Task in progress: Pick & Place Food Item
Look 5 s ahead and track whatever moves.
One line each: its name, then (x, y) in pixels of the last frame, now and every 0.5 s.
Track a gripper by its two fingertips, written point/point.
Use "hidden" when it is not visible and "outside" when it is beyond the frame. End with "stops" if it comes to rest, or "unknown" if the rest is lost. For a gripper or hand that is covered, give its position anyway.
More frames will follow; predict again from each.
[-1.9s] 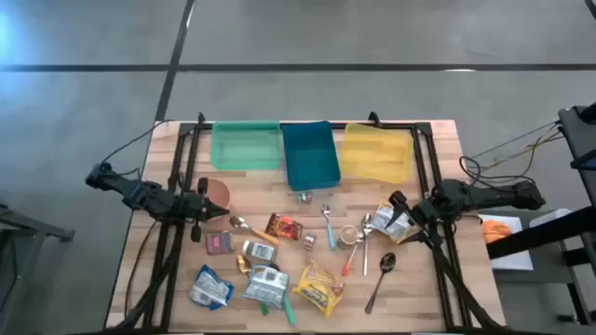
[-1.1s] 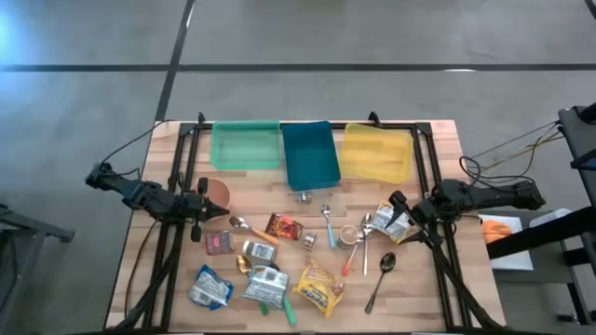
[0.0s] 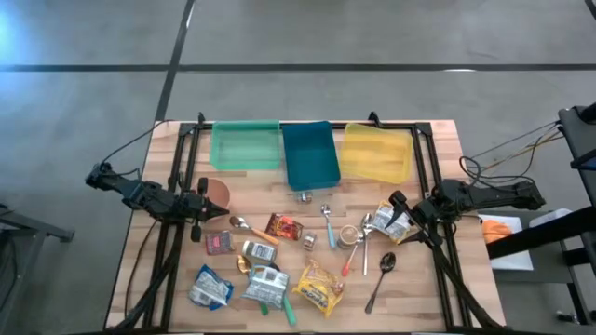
robot's left gripper: (229, 212)/(229, 212) (229, 212)/(229, 212) (229, 212)/(229, 212) (229, 212)/(229, 212) (226, 204)/(226, 204) (222, 197)/(222, 197) (223, 194)/(223, 194) (223, 187)/(223, 187) stops
robot's right gripper: (398, 244)/(385, 230) (398, 245)/(385, 230) (398, 244)/(385, 229) (395, 235)/(383, 221) (389, 222)/(380, 207) (376, 205)/(375, 192) (385, 211)/(390, 198) (392, 233)/(396, 217) (393, 245)/(393, 235) (395, 239)/(395, 235) (398, 229)/(399, 228)

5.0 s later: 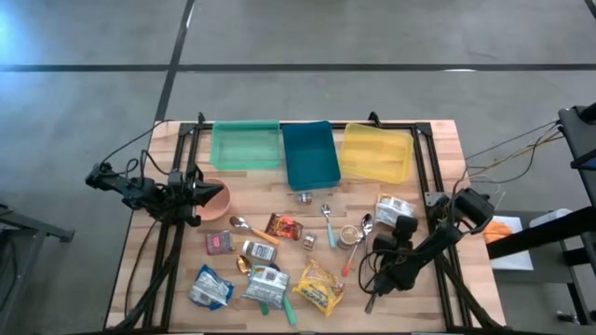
silver and yellow snack bag: (395, 213) (390, 217) (381, 219) (372, 220) (372, 219) (372, 219) (372, 219) (377, 219) (378, 202) (377, 167) (367, 133)
robot's right gripper: (398, 229)/(399, 228) (394, 228)/(394, 228) (388, 219)/(388, 219) (385, 223)/(386, 221) (367, 244)/(371, 227) (362, 248)/(361, 232) (364, 236)/(363, 224) (367, 227)/(367, 227) (373, 213)/(373, 213) (387, 155)/(387, 155) (357, 126)/(357, 126)

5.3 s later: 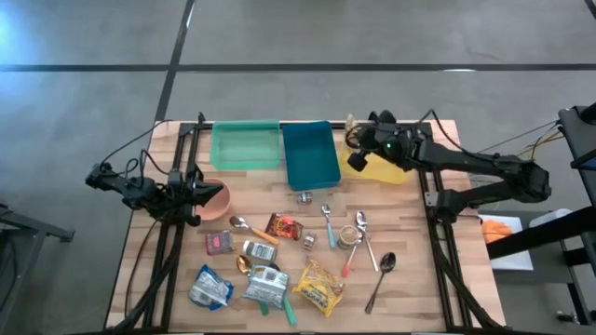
robot's right gripper: (352, 131)/(352, 131) (354, 137)/(354, 137) (344, 143)/(344, 143) (343, 145)/(343, 145) (344, 146)/(345, 145) (339, 150)/(345, 145) (343, 155)/(353, 146) (345, 192)/(349, 179) (344, 236)/(345, 219) (344, 243)/(348, 225) (342, 239)/(349, 223)

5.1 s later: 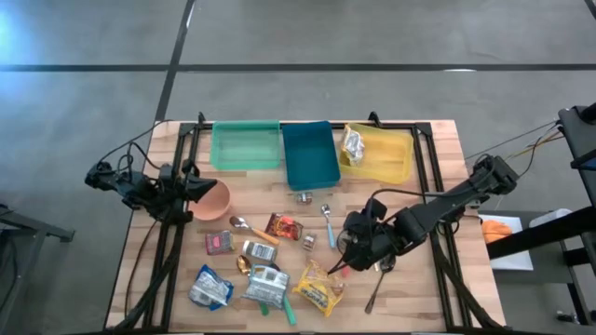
small can with tan lid: (348, 236) hidden hidden hidden hidden hidden hidden hidden hidden hidden (331, 159)
robot's right gripper: (343, 241)/(350, 225) (344, 238)/(352, 223) (344, 243)/(354, 220) (346, 248)/(353, 225) (346, 248)/(353, 224) (340, 246)/(347, 223) (343, 242)/(347, 225) (343, 242)/(349, 226) (337, 231)/(343, 215) (326, 185)/(336, 171) (321, 155)/(331, 144)

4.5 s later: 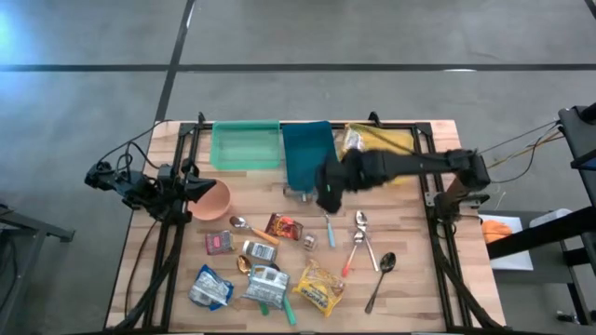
robot's left gripper: (216, 182)/(216, 182) (214, 183)/(214, 183) (217, 185)/(217, 185) (225, 189)/(225, 190) stops
robot's right gripper: (326, 185)/(336, 171) (321, 155)/(331, 144) (320, 165)/(328, 154) (316, 166)/(324, 154) (316, 167)/(324, 155) (314, 171)/(325, 154) (320, 166)/(331, 149) (340, 177)/(357, 162) (362, 220)/(381, 206) (357, 242)/(375, 230) (359, 249)/(378, 238)

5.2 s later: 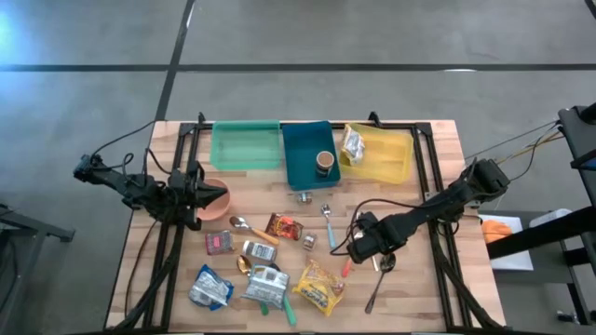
silver metal spoon: (367, 239) (367, 239) (367, 239) (369, 239) (370, 236) (356, 226) (324, 219) (301, 221) (297, 219) (294, 220) (292, 221)
robot's left gripper: (227, 190)/(227, 191) (227, 191)/(227, 191) (227, 190)/(227, 191) (227, 191)/(227, 191) (227, 190)/(227, 191) (235, 190)/(235, 194) (260, 183)/(262, 191) (287, 202)/(289, 212) (295, 212)/(295, 223) (298, 212)/(297, 223) (297, 222)/(297, 223)
robot's right gripper: (360, 248)/(378, 237) (362, 246)/(379, 237) (362, 247)/(371, 242) (370, 243)/(372, 242) (369, 239)/(369, 239) (355, 227)/(355, 227) (318, 218)/(318, 217) (298, 220)/(298, 219) (296, 219)/(296, 219) (294, 221)/(295, 221) (291, 224)/(292, 224)

